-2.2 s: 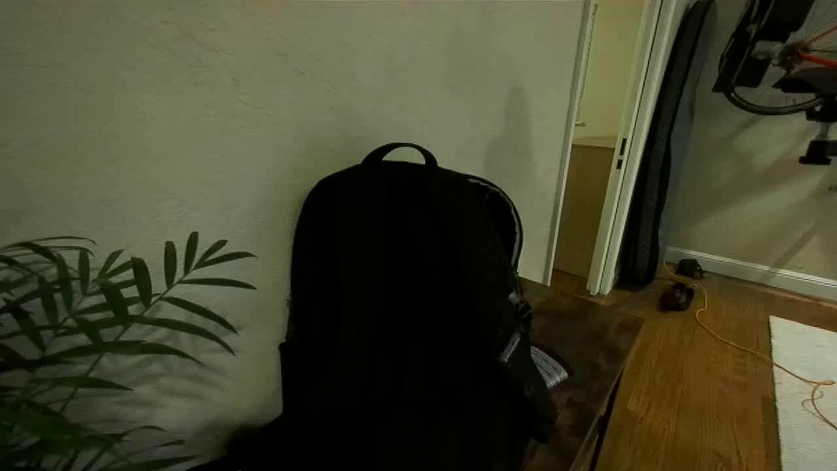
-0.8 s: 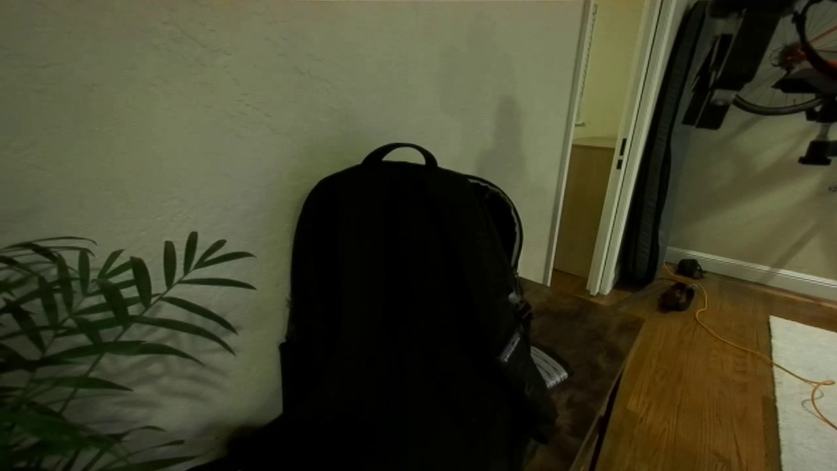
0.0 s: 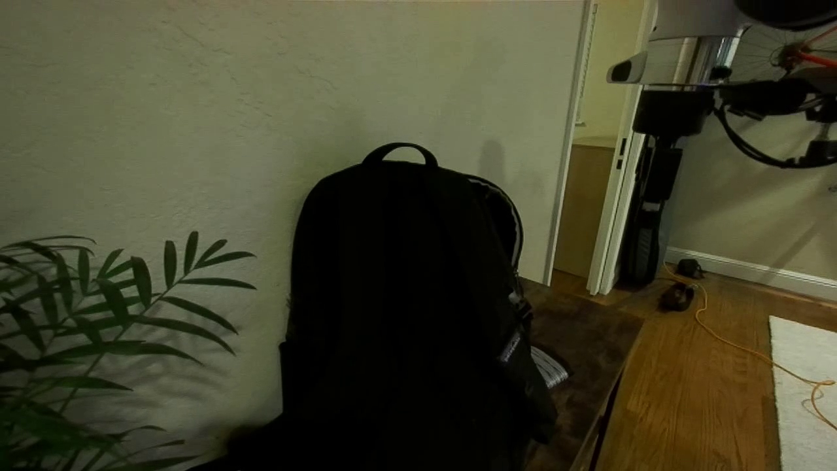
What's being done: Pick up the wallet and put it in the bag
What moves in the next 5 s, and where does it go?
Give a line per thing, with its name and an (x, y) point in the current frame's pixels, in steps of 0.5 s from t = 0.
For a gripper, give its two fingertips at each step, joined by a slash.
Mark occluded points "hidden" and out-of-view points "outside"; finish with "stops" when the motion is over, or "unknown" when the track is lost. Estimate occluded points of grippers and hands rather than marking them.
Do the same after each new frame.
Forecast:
gripper: (637, 206)/(641, 225) (636, 206)/(640, 225) (629, 239)/(630, 258) (607, 276)/(599, 297) (603, 282)/(595, 302) (595, 304)/(586, 326) (582, 326)/(572, 348) (579, 339)/(567, 359) (571, 344)/(557, 363) (567, 347)/(552, 366) (558, 359)/(550, 368)

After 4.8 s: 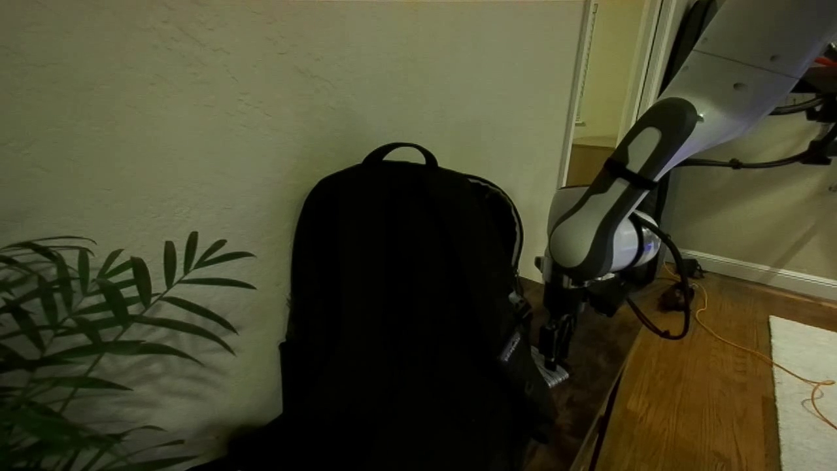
gripper: (562, 354)/(551, 367) (556, 359)/(553, 363) (554, 358)/(553, 359) (551, 331)/(542, 339) (556, 324)/(540, 338) (560, 344)/(543, 357) (556, 348)/(539, 358) (554, 355)/(537, 365) (550, 355)/(534, 364) (545, 357)/(530, 366) (542, 362)/(531, 370)

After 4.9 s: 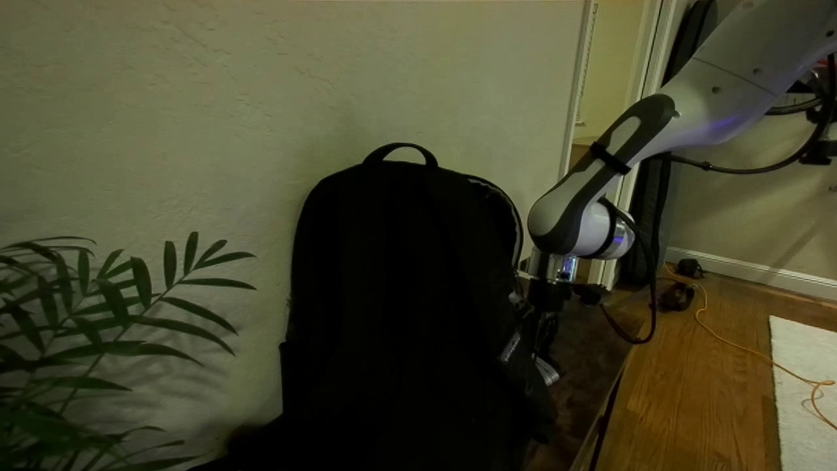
black wallet with grey stripes: (531, 364) (528, 366) (527, 365) (529, 357) (535, 337) (533, 327) (530, 329) stops
gripper: (543, 360)/(530, 369) (538, 364)/(532, 368) (533, 361)/(532, 361) (535, 348)/(534, 348) (541, 322)/(540, 323) (536, 314)/(536, 316) (527, 321)/(527, 323) (529, 320)/(529, 330) (524, 311)/(523, 333) (521, 306)/(518, 332) (522, 283)/(517, 306)

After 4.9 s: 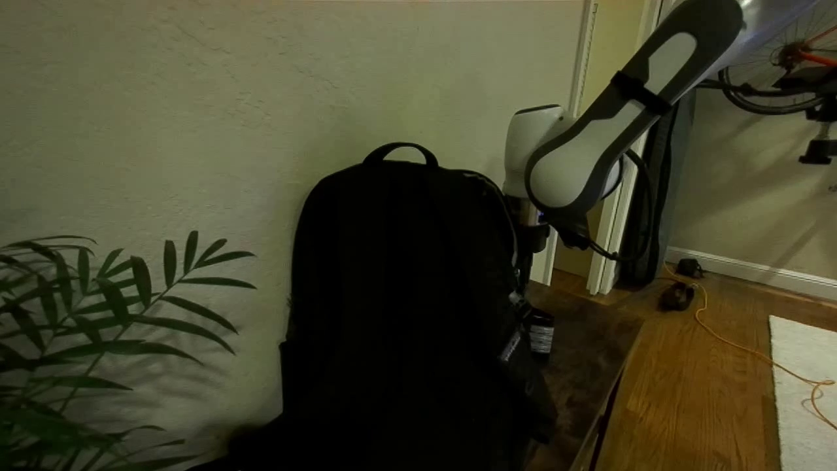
black wallet with grey stripes: (527, 331) (527, 331) (527, 331) (527, 331) (527, 331) (527, 331) (527, 331) (528, 331) (537, 333) (555, 317) (566, 288)
gripper: (521, 286)/(516, 310) (538, 278)/(530, 299) (548, 291)/(538, 311) (544, 304)/(532, 323) (538, 307)/(525, 324) (532, 313)/(520, 330) (525, 323)/(516, 336) (521, 329)/(518, 334) (530, 333)/(528, 337) (551, 322)/(549, 326) (559, 290)/(558, 294)

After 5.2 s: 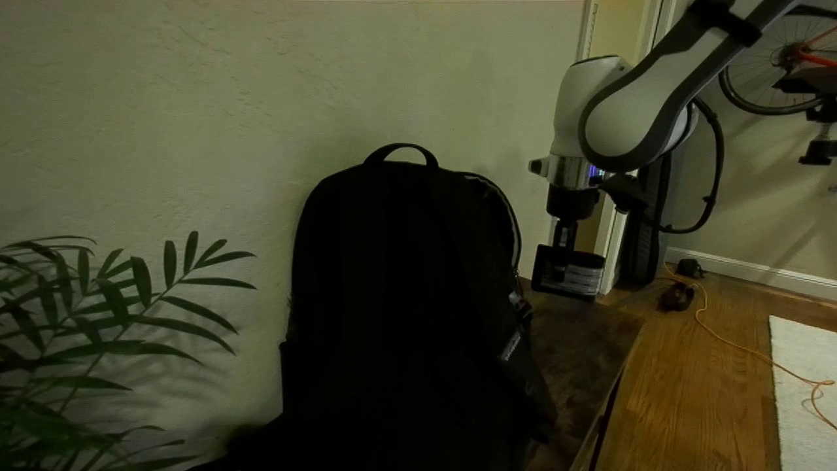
black wallet with grey stripes: (568, 272) (564, 235) (554, 203) (547, 174) (543, 149) (540, 152) (533, 173) (514, 199) (490, 209) (469, 211) (451, 213)
black backpack: (409, 334) (409, 334) (409, 334) (409, 334) (409, 334) (409, 334) (409, 334) (409, 334) (406, 334) (399, 334) (392, 335)
gripper: (559, 274)/(558, 279) (554, 236)/(553, 241) (543, 200)/(541, 205) (535, 179)/(534, 184) (530, 151)/(530, 155) (529, 152)/(529, 157) (523, 174)/(523, 179) (505, 201)/(505, 206) (481, 215)/(480, 221) (462, 211)/(461, 216) (439, 216)/(437, 220)

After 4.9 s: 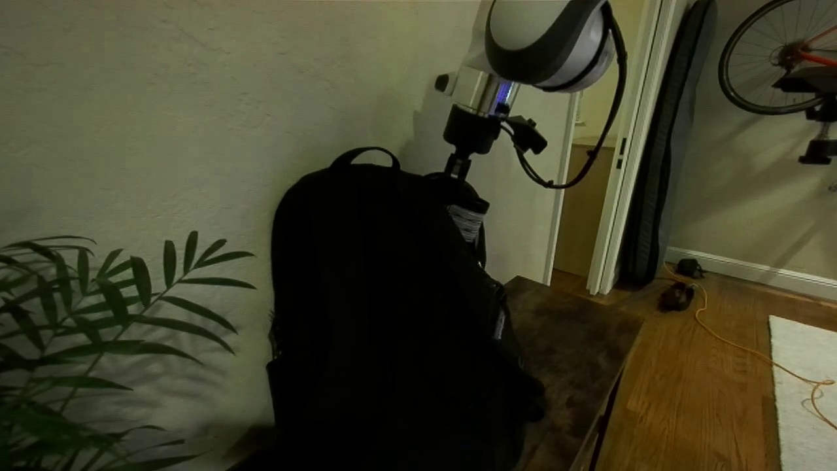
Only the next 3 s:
black wallet with grey stripes: (452, 213) (439, 213) (421, 210) hidden hidden hidden hidden
gripper: (441, 215)/(440, 219) (424, 220)/(422, 223) (419, 209)/(416, 217) (433, 199)/(429, 211) (471, 196)/(468, 208) (495, 183)/(490, 194) (526, 185)/(515, 199)

